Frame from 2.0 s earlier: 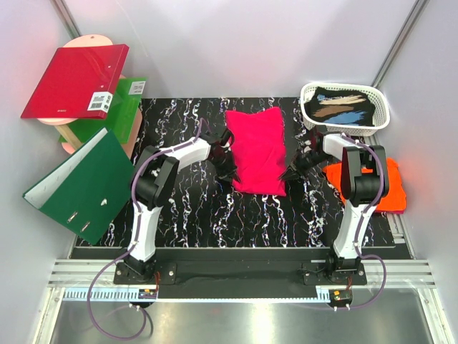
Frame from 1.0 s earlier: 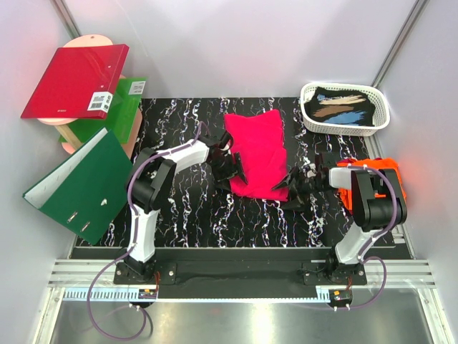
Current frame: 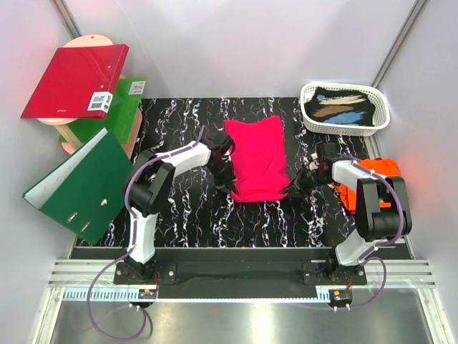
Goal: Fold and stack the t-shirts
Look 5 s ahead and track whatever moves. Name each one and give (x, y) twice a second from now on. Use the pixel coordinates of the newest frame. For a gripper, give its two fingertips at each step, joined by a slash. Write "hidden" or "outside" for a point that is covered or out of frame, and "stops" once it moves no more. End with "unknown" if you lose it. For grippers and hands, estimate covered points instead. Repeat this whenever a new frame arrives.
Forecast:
pink-red t-shirt: (258, 161) (258, 144) (256, 143) (258, 136) (258, 130) (258, 126) (258, 125) (258, 125) (259, 125) (254, 125) (244, 124)
robot's left gripper: (236, 195)/(237, 195) (242, 162)/(242, 161) (228, 154)/(246, 141) (220, 156)/(238, 143) (218, 157)/(236, 144) (216, 158)/(235, 147) (217, 129)/(237, 122) (227, 134)/(245, 126) (240, 125)/(248, 119) (233, 130)/(233, 129) (221, 114)/(227, 98)
robot's right gripper: (281, 194)/(281, 194) (276, 154)/(276, 154) (270, 138)/(270, 138) (267, 126)/(267, 126) (264, 109)/(264, 109) (263, 103)/(268, 119) (282, 99)/(296, 111) (282, 129)/(298, 141) (282, 133)/(298, 146) (281, 138)/(298, 150) (281, 149)/(297, 160)

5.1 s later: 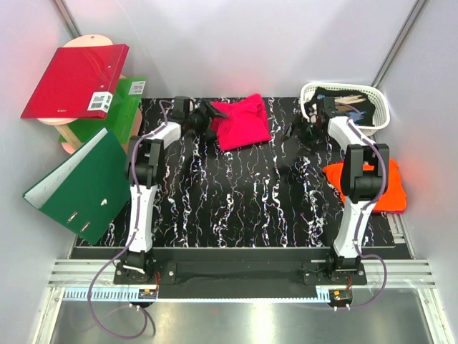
pink-red t-shirt: (241, 123) (240, 123) (240, 123) (240, 123) (240, 123) (240, 123) (237, 124) (236, 135) (240, 158) (245, 173) (247, 173)
robot's left gripper: (219, 132)/(227, 116) (196, 115)/(212, 103) (193, 139)/(210, 126) (193, 141)/(209, 129) (191, 146)/(208, 135) (191, 149)/(208, 137) (191, 149)/(208, 138) (193, 151)/(210, 140) (197, 153)/(214, 143) (199, 154)/(216, 143) (212, 173)/(231, 163)
robot's right gripper: (279, 143)/(295, 155) (270, 127)/(282, 139) (260, 120)/(271, 132) (264, 127)/(278, 139) (264, 127)/(280, 138) (249, 135)/(265, 143) (245, 137)/(262, 143) (250, 146)/(250, 146) (262, 178)/(262, 178) (249, 181)/(270, 185) (251, 160)/(273, 159)

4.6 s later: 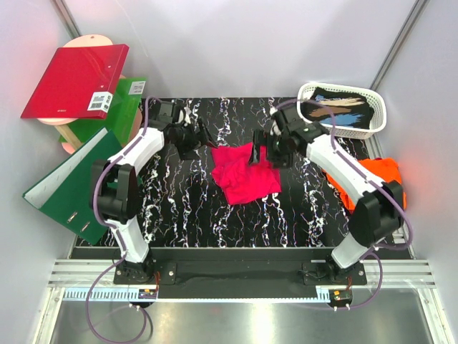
pink-red t-shirt: (245, 173) (247, 173) (248, 172) (246, 167) (245, 168) (244, 162) (243, 160) (243, 159) stops
robot's left gripper: (200, 158)/(218, 147) (218, 180)/(237, 172) (231, 175)/(232, 175) (232, 163)/(233, 162) (234, 161)/(235, 161) (217, 161)/(233, 152) (211, 163)/(230, 154) (203, 168)/(223, 158) (220, 152)/(224, 149) (230, 142)/(231, 142) (222, 143)/(222, 143)
robot's right gripper: (250, 165)/(272, 168) (253, 166)/(274, 165) (266, 164)/(266, 164) (267, 157)/(267, 157) (268, 156)/(268, 156) (260, 146)/(264, 147) (257, 141)/(277, 144) (248, 132)/(266, 137) (246, 135)/(263, 139) (244, 136)/(261, 141) (244, 143)/(260, 149)

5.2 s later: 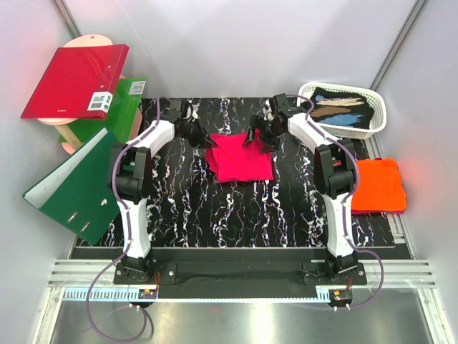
robot's left gripper: (216, 146)/(216, 146) (206, 150)/(222, 138) (203, 135)/(203, 135) (224, 145)/(224, 145) (225, 144)/(225, 144) (220, 147)/(220, 147) (213, 146)/(217, 143) (198, 147)/(215, 135) (202, 163)/(218, 152) (221, 152)/(221, 152) (213, 153)/(227, 141)
robot's right gripper: (244, 146)/(260, 152) (251, 148)/(268, 154) (255, 126)/(255, 126) (239, 139)/(239, 139) (241, 140)/(241, 140) (255, 144)/(255, 144) (266, 135)/(266, 135) (267, 113)/(272, 116) (266, 119)/(271, 123) (264, 122)/(269, 125) (260, 123)/(271, 130)

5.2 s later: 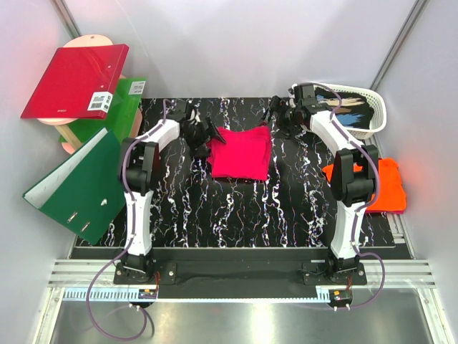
pink-red t-shirt: (240, 153) (240, 153) (240, 153) (240, 153) (238, 152) (246, 158) (277, 169) (310, 174) (334, 179) (349, 183) (362, 182)
robot's left gripper: (210, 155)/(225, 143) (203, 134)/(218, 123) (217, 159)/(232, 148) (213, 159)/(229, 149) (211, 153)/(226, 144) (208, 154)/(223, 144) (209, 155)/(224, 145) (210, 156)/(225, 146) stops
robot's right gripper: (258, 126)/(274, 136) (282, 140)/(297, 153) (276, 160)/(289, 175) (257, 157)/(269, 171) (251, 159)/(252, 160) (269, 168)/(269, 168) (303, 180)/(303, 180) (335, 177)/(335, 177) (362, 181)/(362, 181) (379, 181)/(379, 181) (396, 185)/(396, 185)

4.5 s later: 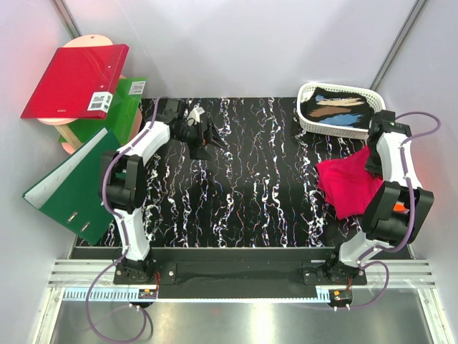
pink-red t-shirt: (351, 183) (363, 182) (368, 184) (369, 186) (369, 186) (371, 185) (374, 179) (374, 173) stops
folded orange t-shirt: (370, 185) (370, 185) hidden hidden hidden hidden (371, 180) (373, 174) hidden hidden hidden
robot's right gripper: (381, 182)/(381, 182) (397, 184)/(397, 184) (403, 189)/(403, 189) (400, 179)/(423, 191) (387, 170)/(387, 170) (368, 184)/(368, 184) (374, 172)/(374, 172) (381, 156)/(381, 156) (396, 166)/(396, 166) (399, 164)/(399, 164) (392, 161)/(392, 161)

